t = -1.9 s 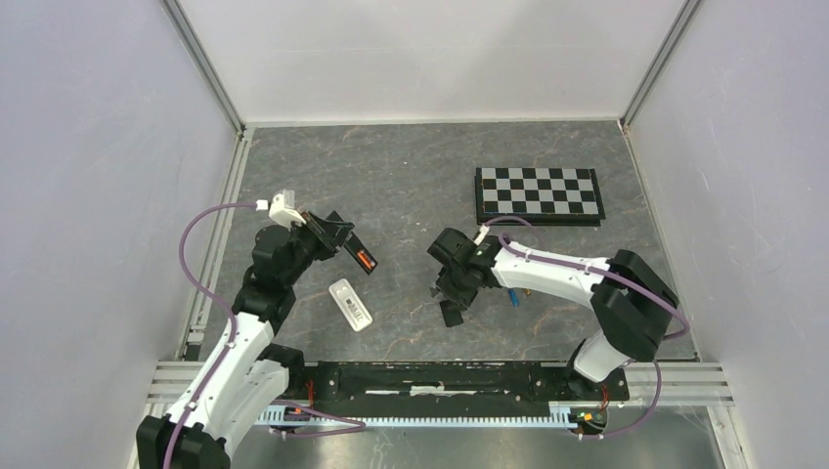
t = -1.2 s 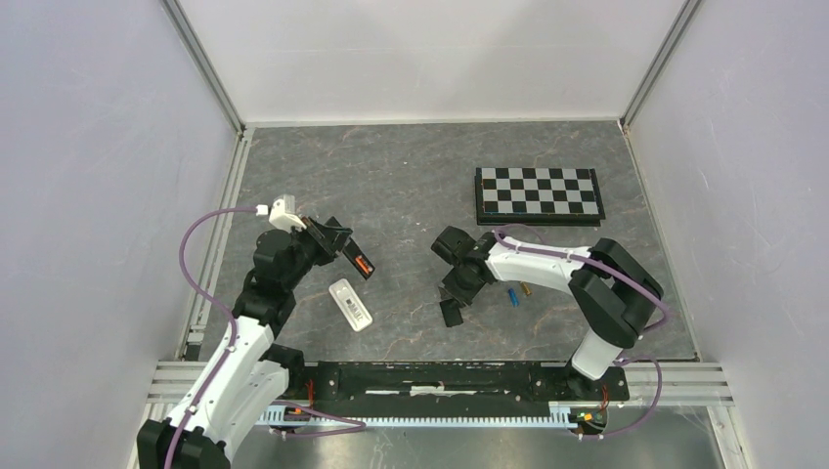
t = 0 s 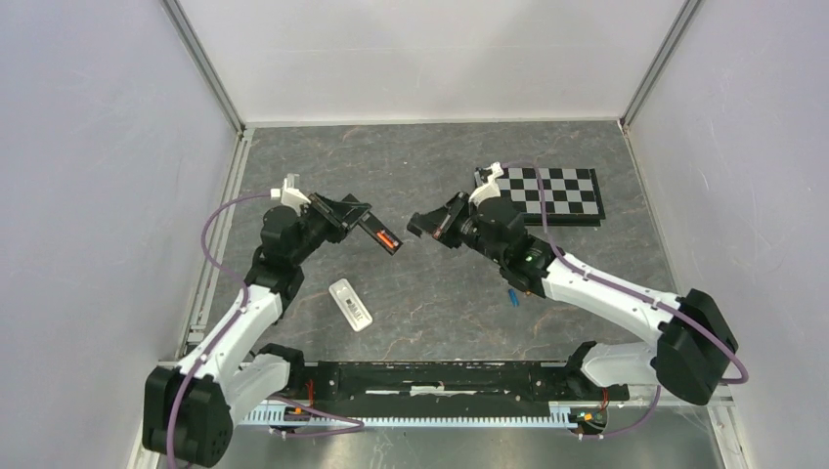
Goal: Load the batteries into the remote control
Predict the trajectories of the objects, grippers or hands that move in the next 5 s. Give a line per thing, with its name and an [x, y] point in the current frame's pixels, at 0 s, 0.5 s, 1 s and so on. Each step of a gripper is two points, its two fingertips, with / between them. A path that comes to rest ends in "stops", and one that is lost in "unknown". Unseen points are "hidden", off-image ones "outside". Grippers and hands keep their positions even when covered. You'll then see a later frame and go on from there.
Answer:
black remote control: [372, 224] [378, 207] [383, 192] stops
black battery cover: [418, 225] [407, 208] [398, 193] stops
robot's left gripper: [367, 207]/[368, 205] [379, 176]/[379, 173] stops
robot's right gripper: [413, 220]/[413, 220] [391, 189]/[391, 189] [390, 185]/[390, 185] [393, 186]/[393, 186] [395, 188]/[395, 188] [399, 191]/[399, 191] [397, 193]/[397, 193] [396, 193]/[396, 195] [404, 191]/[404, 195] [406, 194]/[407, 199] [418, 196]/[421, 207]

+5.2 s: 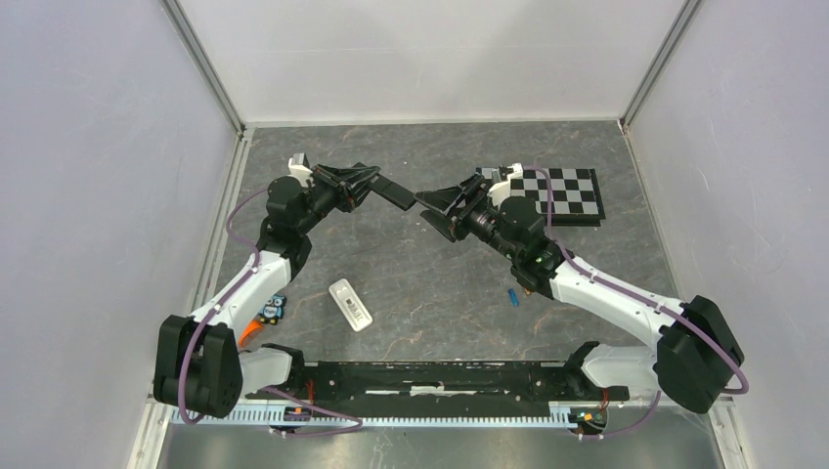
black remote control: [385, 187] [384, 187] [383, 187] [382, 187] [385, 188] [391, 193] [388, 191] [385, 190] [393, 197] [397, 214] [396, 212]
black battery cover: [400, 197] [399, 198] [397, 199] [396, 200] [399, 204] [404, 209] [401, 207] [397, 206] [404, 218] [405, 237] [405, 237]
robot's left gripper: [379, 172]/[379, 169] [379, 171]/[378, 168] [378, 171]/[378, 168] [381, 170]/[380, 167] [385, 171]/[384, 168] [389, 174]/[389, 171] [386, 172]/[386, 170] [387, 170]/[386, 168] [406, 187]/[406, 186] stops
robot's right gripper: [416, 195]/[422, 211] [404, 197]/[410, 205] [404, 199]/[410, 204] [402, 198]/[414, 204] [395, 195]/[404, 201] [397, 201]/[400, 203] [391, 200]/[392, 201] [388, 199]/[389, 200] [406, 188]/[413, 188] [408, 214]/[415, 195] [397, 215]/[399, 208]

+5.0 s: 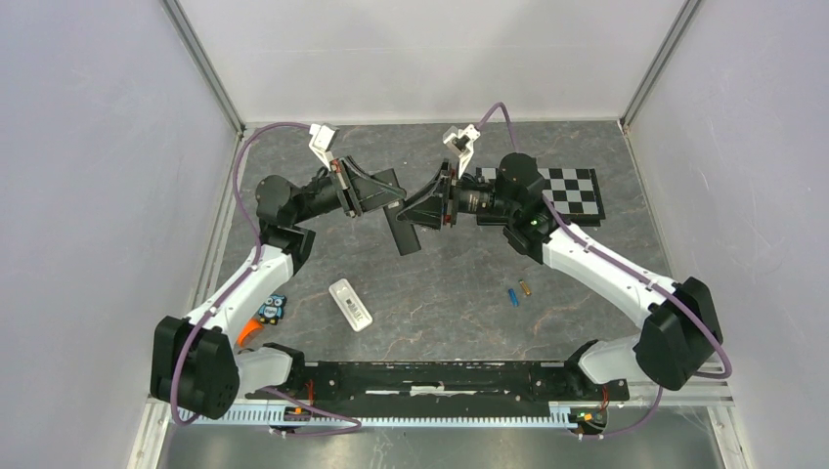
black remote control: [396, 212] [395, 211] [394, 210] [443, 222] [447, 234] stops
white remote control: [350, 304] [350, 304] [350, 304] [350, 304] [350, 304] [350, 304] [353, 303] [365, 297] [387, 284] [397, 276] [399, 270]
robot's left gripper: [405, 190]/[405, 191] [403, 188]/[403, 189] [394, 184]/[401, 188] [319, 243]/[349, 225] [307, 282]/[339, 264] [323, 295]/[354, 278] [337, 303]/[361, 291] [356, 292]/[371, 283] [382, 279]/[395, 269] [392, 273]/[404, 262] [388, 271]/[407, 250]
robot's right gripper: [397, 216]/[399, 208] [389, 219]/[391, 210] [392, 216]/[392, 216] [450, 230]/[451, 230] [458, 233]/[462, 231] [440, 244]/[456, 237] [430, 238]/[452, 229] [422, 261]/[441, 249] [402, 285]/[417, 275] [400, 296]/[411, 290] [404, 287]/[407, 286]

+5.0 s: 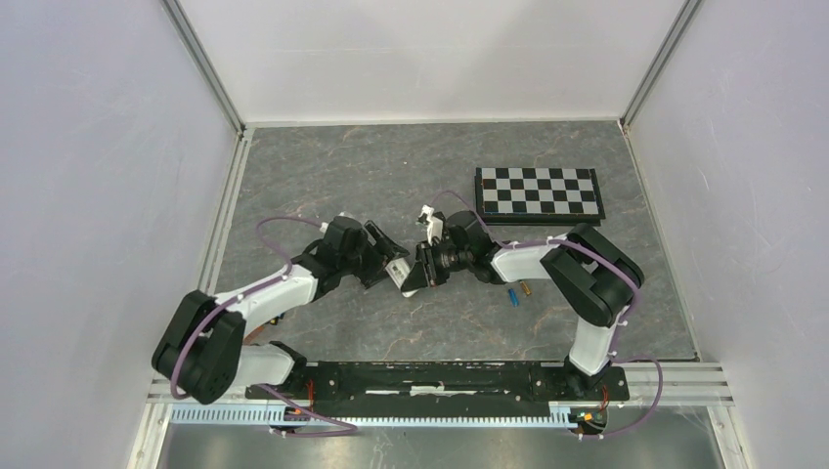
white remote control: [398, 271] [409, 260] [414, 275] [413, 281] [413, 281] [410, 283] [404, 286] stops
white battery cover: hidden [415, 268] [423, 283] [425, 288] [425, 289] [421, 288] [416, 288] stops
robot's left gripper: [388, 272]/[406, 252] [386, 251]/[407, 248] [389, 271]/[403, 280] [394, 264]/[405, 276] [406, 273]/[411, 280] [410, 277]/[412, 280] [399, 282]/[403, 281] stops
robot's right gripper: [403, 288]/[406, 287] [421, 283]/[422, 279] [434, 294]/[434, 289] [435, 302]/[433, 297] [432, 301]/[430, 295] [432, 304]/[429, 293] [441, 264]/[452, 258] [425, 282]/[431, 282] [419, 281]/[425, 282] [414, 277]/[420, 278] [418, 281]/[427, 282]

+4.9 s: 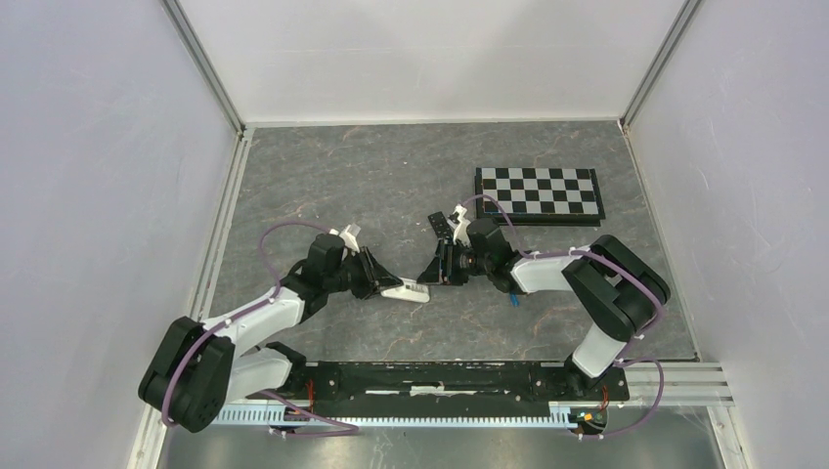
white remote control: [403, 289] [403, 289] [403, 289] [403, 287] [403, 286] [399, 281] [400, 276] [405, 270] [410, 264] [415, 253] [419, 230]
white battery cover: [414, 286] [414, 286] [414, 286] [414, 285] [413, 284] [411, 279] [413, 276] [421, 277] [429, 278] stops
robot's left gripper: [397, 285]/[400, 282] [395, 284]/[399, 281] [395, 284]/[399, 281] [396, 282]/[400, 279] [397, 282]/[401, 279] [393, 276]/[397, 273] [389, 272]/[394, 269] [372, 262]/[379, 261] [399, 254]/[404, 256] [411, 252]/[412, 256] [415, 214]/[421, 231]
robot's right gripper: [418, 281]/[426, 282] [417, 281]/[425, 282] [415, 284]/[425, 285] [414, 284]/[424, 286] [415, 280]/[421, 285] [415, 273]/[420, 278] [427, 267]/[434, 271] [442, 270]/[457, 272] [436, 258]/[452, 241] [424, 283]/[422, 263] [419, 263]/[419, 256]

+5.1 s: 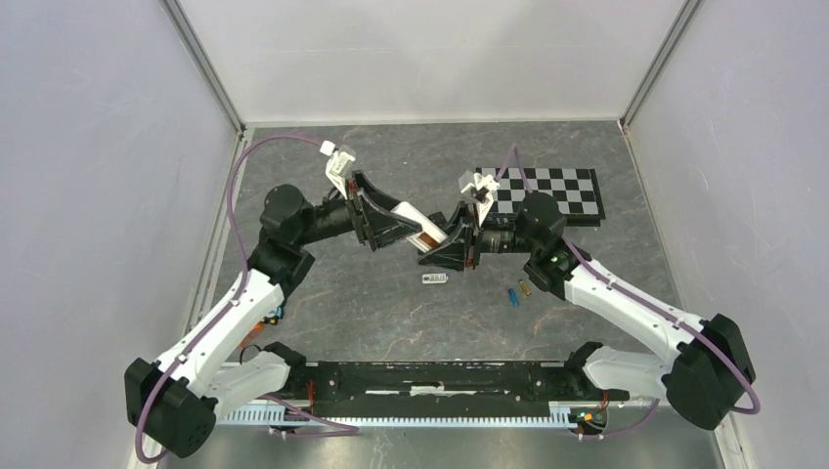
white remote control: [420, 227] [415, 207] [414, 206] [407, 219] [407, 232] [406, 233] [406, 232] [409, 222] [419, 208] [426, 203] [427, 207]
blue battery: [513, 297] [513, 297] [513, 297] [513, 297] [513, 297] [513, 297] [507, 287] [480, 246] [446, 214] [430, 204] [430, 206]
robot's left gripper: [414, 208]/[421, 223] [411, 182]/[413, 189] [416, 182]/[417, 183] [409, 200]/[412, 202] [413, 211]/[414, 214] [413, 213]/[414, 216] [412, 212]/[414, 216] [409, 199]/[413, 199] [418, 190]/[420, 189] [425, 176]/[426, 175] [428, 184]/[429, 185]
robot's right gripper: [418, 258]/[418, 252] [410, 238]/[410, 233] [404, 241]/[405, 227] [453, 209]/[468, 202] [500, 263]/[517, 260] [509, 284]/[518, 282] [511, 289]/[512, 289] [481, 242]/[481, 241] [443, 185]/[443, 184] [427, 190]/[428, 190] [427, 192]/[427, 191]

